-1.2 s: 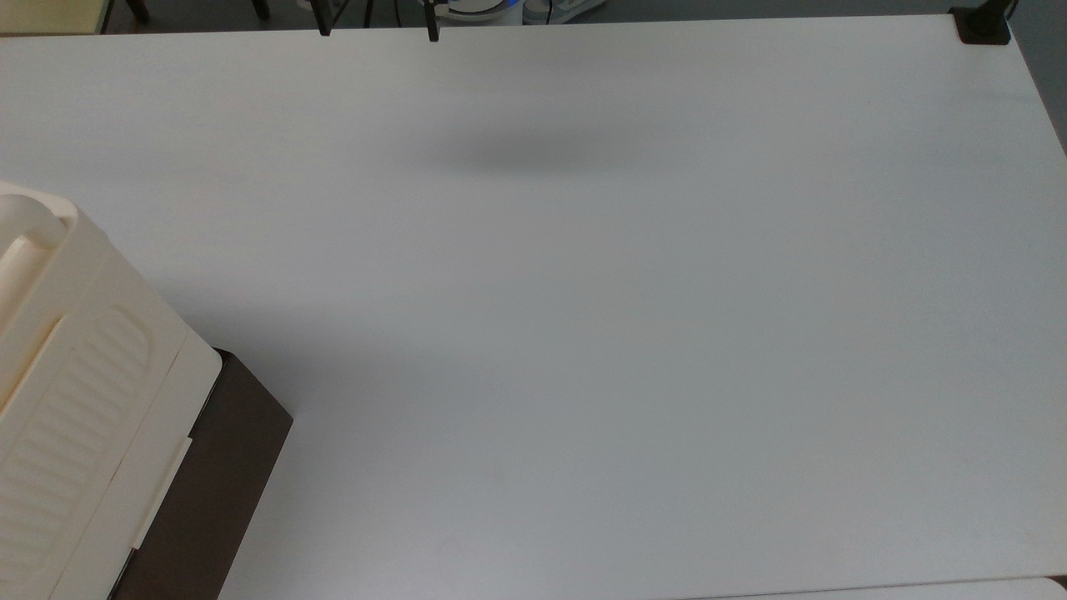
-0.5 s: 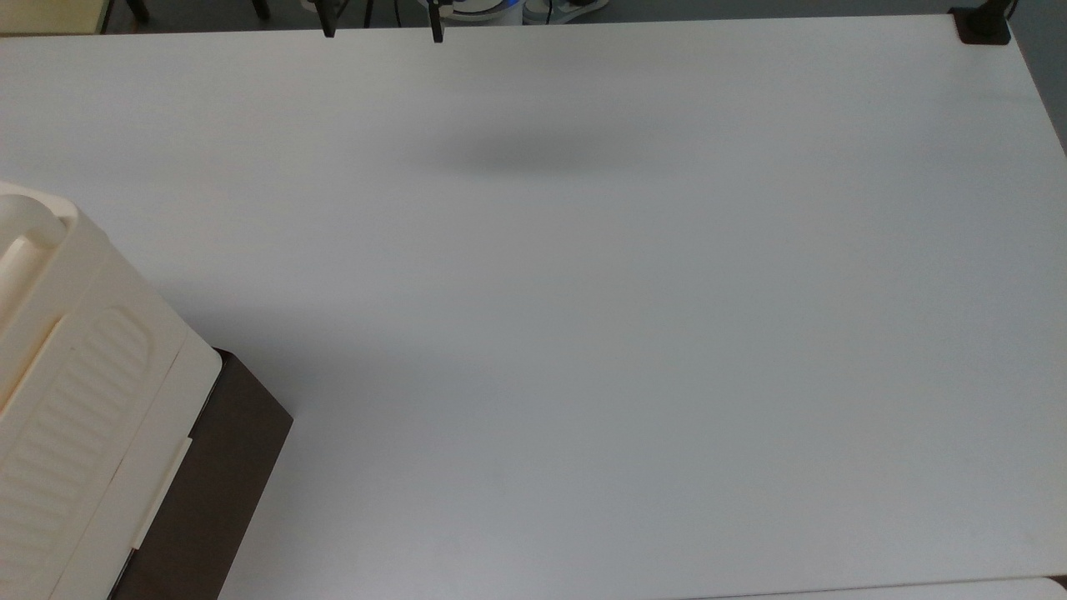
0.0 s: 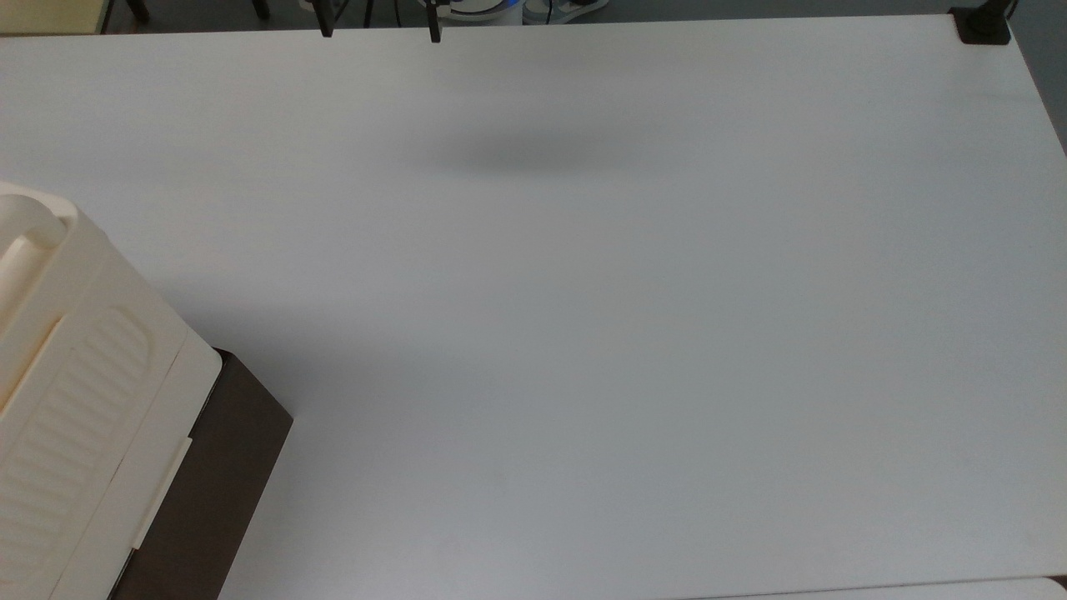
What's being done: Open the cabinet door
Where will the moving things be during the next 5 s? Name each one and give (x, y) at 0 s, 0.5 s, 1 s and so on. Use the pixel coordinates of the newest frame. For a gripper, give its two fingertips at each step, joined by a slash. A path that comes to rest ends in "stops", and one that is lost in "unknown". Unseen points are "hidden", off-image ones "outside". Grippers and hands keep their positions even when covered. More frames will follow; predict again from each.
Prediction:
gripper: (337, 39)/(435, 43) (313, 53)/(412, 53) (237, 62)/(336, 69) (206, 101)/(273, 109) (145, 158)/(211, 172) (98, 177)/(163, 194) (64, 211)/(128, 230) (49, 230)/(112, 250) (67, 243)/(105, 256) (75, 248)/(92, 253) (89, 231)/(105, 236)

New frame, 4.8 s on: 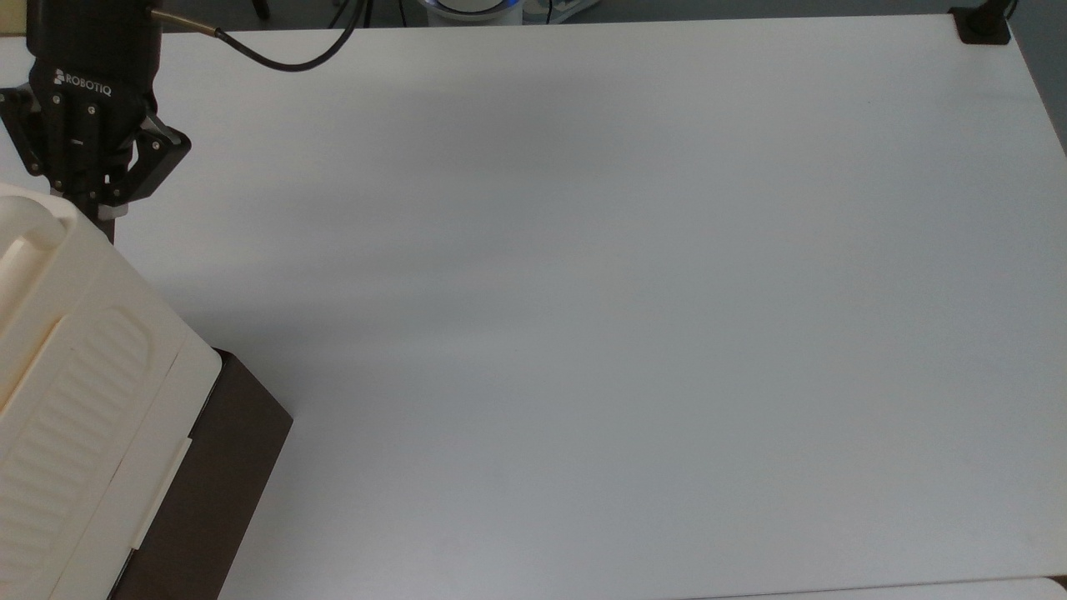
cream plastic cabinet door: hidden (55, 246) (65, 206) (61, 142) (41, 86) (16, 52) (5, 36) stops
gripper: (77, 246)/(94, 251) (104, 212)/(120, 217) (125, 164)/(140, 169) (100, 98)/(142, 111) (19, 9)/(105, 40) outside outside outside outside outside (364, 51)/(460, 51)

